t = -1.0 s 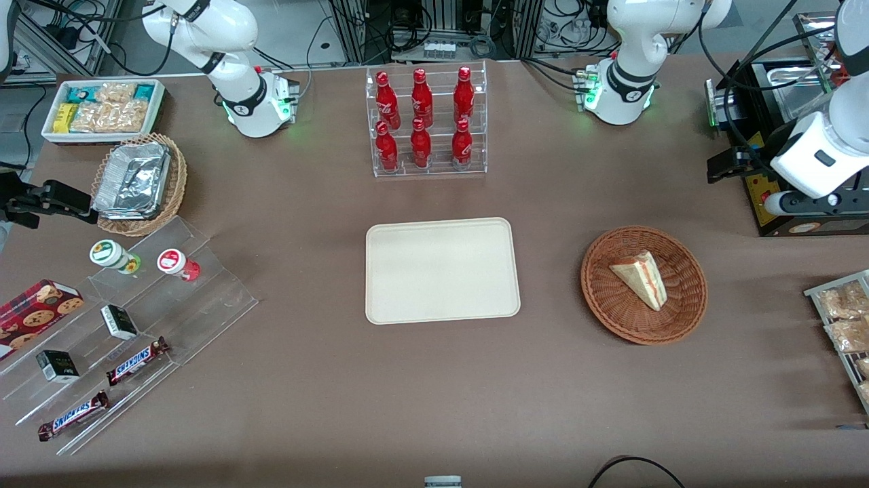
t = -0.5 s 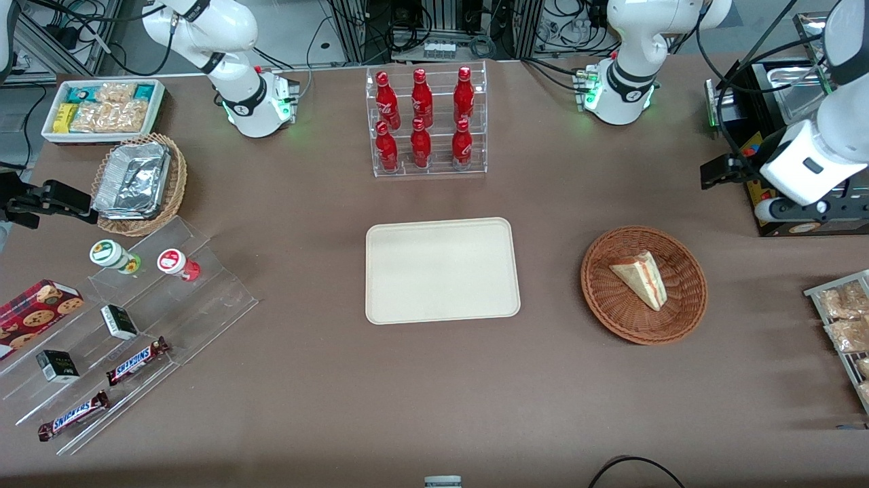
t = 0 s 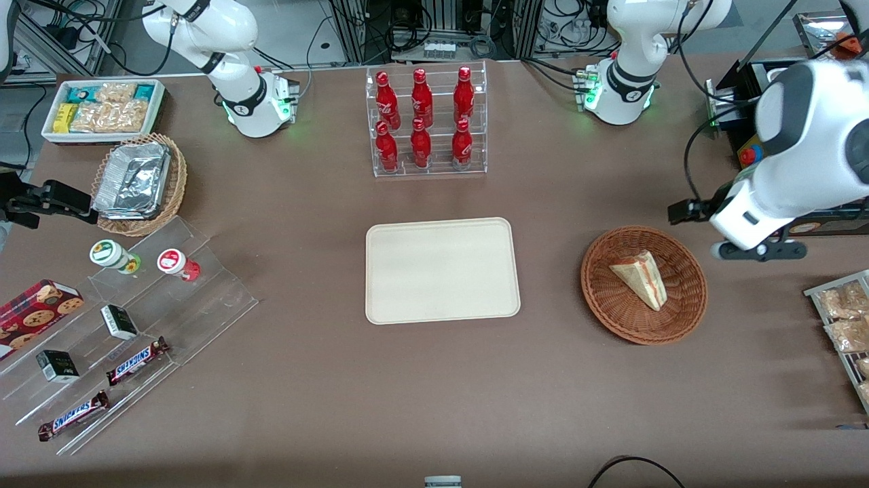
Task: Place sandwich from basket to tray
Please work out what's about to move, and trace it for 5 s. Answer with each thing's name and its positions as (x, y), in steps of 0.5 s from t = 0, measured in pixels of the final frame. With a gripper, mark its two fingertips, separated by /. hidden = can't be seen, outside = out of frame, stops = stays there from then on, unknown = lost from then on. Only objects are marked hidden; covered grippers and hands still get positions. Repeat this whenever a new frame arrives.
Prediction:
wedge sandwich: (641, 278) (641, 278) (641, 278) (641, 278) (641, 278) (634, 277) (611, 276) (527, 274) (467, 271) (461, 270) (455, 269)
gripper: (674, 219)/(722, 218) (654, 246)/(696, 243) (640, 275)/(673, 255) (630, 281)/(658, 258) (626, 277)/(654, 256) (633, 270)/(644, 262) (608, 261)/(615, 258) (520, 249)/(527, 248) (464, 251)/(471, 250) (451, 251)/(458, 250) (450, 253)/(457, 252)

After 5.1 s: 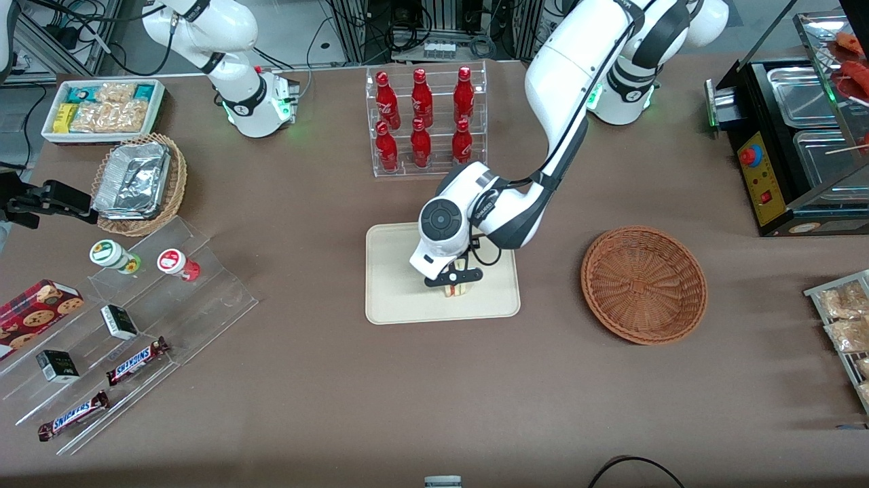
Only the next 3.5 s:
gripper: (449, 253)/(456, 252) (439, 254)/(463, 250) (431, 250)/(468, 245) (455, 241)/(497, 237) (533, 233)/(581, 237) (614, 218)/(663, 226) (636, 215)/(685, 222) (683, 198)/(734, 201)

